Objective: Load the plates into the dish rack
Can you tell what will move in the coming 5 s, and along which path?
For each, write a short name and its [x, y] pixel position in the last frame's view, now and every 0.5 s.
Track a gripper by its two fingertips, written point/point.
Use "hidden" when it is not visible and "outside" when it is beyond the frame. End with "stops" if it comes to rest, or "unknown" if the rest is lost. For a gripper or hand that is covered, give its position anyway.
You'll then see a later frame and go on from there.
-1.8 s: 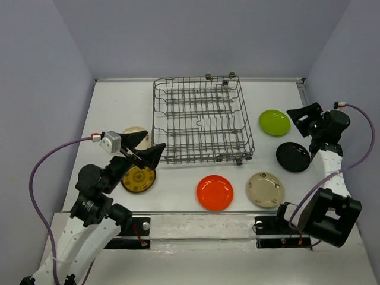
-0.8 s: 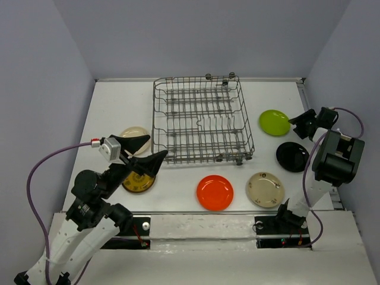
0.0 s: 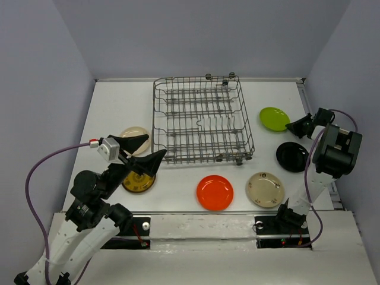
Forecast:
green plate: [274, 119] [279, 80] hidden hidden [229, 109] [229, 108] [228, 106] [228, 108] [228, 110] stops
robot's left gripper: [148, 135]/[165, 148] [147, 133]/[165, 145] [135, 132]/[155, 136] stops
robot's right gripper: [287, 126]/[287, 126] [296, 84]/[296, 84] [256, 78]/[256, 78] [242, 90]/[242, 90] [237, 98]/[237, 98] [237, 93]/[237, 93] [236, 94]/[236, 94] [233, 101]/[233, 101] [226, 105]/[236, 101] [229, 128]/[238, 128] [228, 183]/[237, 184]

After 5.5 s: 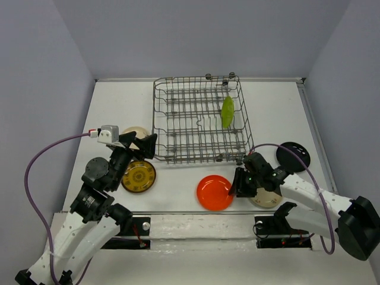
orange plate: [215, 192] [211, 192] [208, 184] [207, 130] [214, 103] [215, 109] [218, 107] [222, 109] [222, 112] stops
robot's right gripper: [228, 195]/[235, 196] [224, 194]/[228, 196] [228, 193]/[228, 193] [225, 126]/[225, 126] [225, 101]/[225, 101] [225, 107]/[225, 107] [229, 106]/[229, 106] [230, 107]/[230, 107] [228, 110]/[229, 109] [228, 107]/[235, 106] [299, 143]/[305, 150]

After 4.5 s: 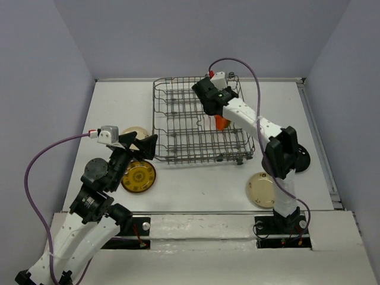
black plate: [293, 157] [293, 157] [293, 157] [292, 154] [292, 148] [264, 85] hidden [214, 103] [215, 108] [215, 112] [216, 115]
robot's right gripper: [227, 107]/[233, 106] [297, 140]/[303, 146] [306, 165]/[309, 177] [295, 163]/[296, 169] [296, 160]/[296, 160] [279, 96]/[279, 96] [222, 85]/[222, 85] [224, 99]/[224, 99] [224, 104]/[224, 104] [223, 108]/[223, 108] [216, 110]/[222, 109]

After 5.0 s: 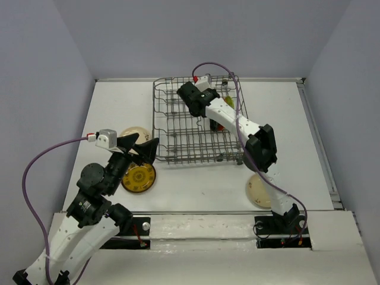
beige plate with small motifs: [265, 189] [265, 189] [265, 189] [265, 189] [265, 189] [266, 189] [266, 193] [262, 186] [240, 172] [214, 154] hidden
robot's left gripper: [138, 133]/[158, 137] [142, 134]/[161, 139] [200, 155]/[208, 161] [233, 195]/[243, 198] [246, 197]/[253, 198] [248, 194]/[254, 194] [253, 192]/[253, 192] [248, 185]/[249, 185] [208, 160]/[209, 160] [195, 151]/[195, 151] [151, 126]/[173, 131]
robot's right gripper: [214, 111]/[221, 109] [224, 105]/[234, 105] [259, 107]/[268, 109] [268, 102]/[278, 104] [277, 100]/[287, 102] [274, 104]/[284, 106] [271, 109]/[280, 110] [254, 122]/[269, 119] [230, 140]/[239, 131] [216, 152]/[222, 144] [206, 131]/[207, 131]

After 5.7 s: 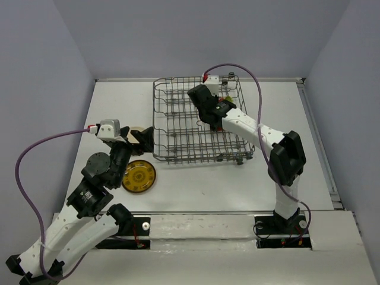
cream plate with dark patch: [134, 141] [134, 141] [134, 141] [134, 141] [134, 141] [134, 141] [133, 138] [129, 126] [138, 117] [177, 122] [180, 120]
robot's left gripper: [129, 126]/[152, 127] [130, 126]/[152, 127] [131, 126]/[154, 125] [129, 126]/[152, 123] [119, 135]/[137, 127] [117, 143]/[126, 136] [119, 151]/[127, 143] [122, 142]/[122, 142] [115, 118]/[116, 118] [160, 120]/[160, 120] [149, 118]/[165, 123]
robot's right gripper: [210, 108]/[211, 108] [210, 114]/[211, 114] [206, 115]/[213, 115] [203, 100]/[213, 99] [209, 100]/[220, 97] [209, 109]/[220, 106] [209, 110]/[220, 107] [204, 112]/[217, 107] [185, 125]/[197, 116] [180, 126]/[192, 115] [184, 121]/[185, 121]

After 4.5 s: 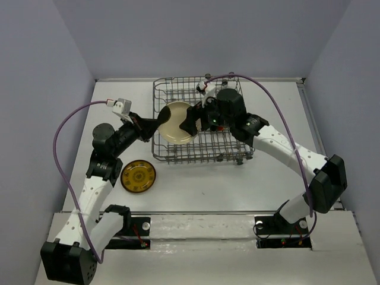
cream plate with dark patch: [178, 122] [178, 121] [202, 108] [201, 109] hidden [197, 115] stops
robot's left gripper: [159, 120]/[159, 120] [151, 118]/[166, 123] [139, 122]/[157, 121] [141, 122]/[158, 121] [141, 123]/[158, 121] [139, 126]/[157, 123] [132, 122]/[151, 119] [138, 116]/[157, 123] [142, 128]/[161, 136] stops
robot's right gripper: [179, 126]/[192, 115] [183, 122]/[184, 122] [208, 108]/[208, 108] [205, 109]/[206, 109] [202, 114]/[202, 114] [194, 115]/[204, 114] [176, 125]/[186, 123] [163, 189]/[170, 188] [156, 182]/[161, 184] [146, 181]/[150, 183] [149, 183]/[149, 183]

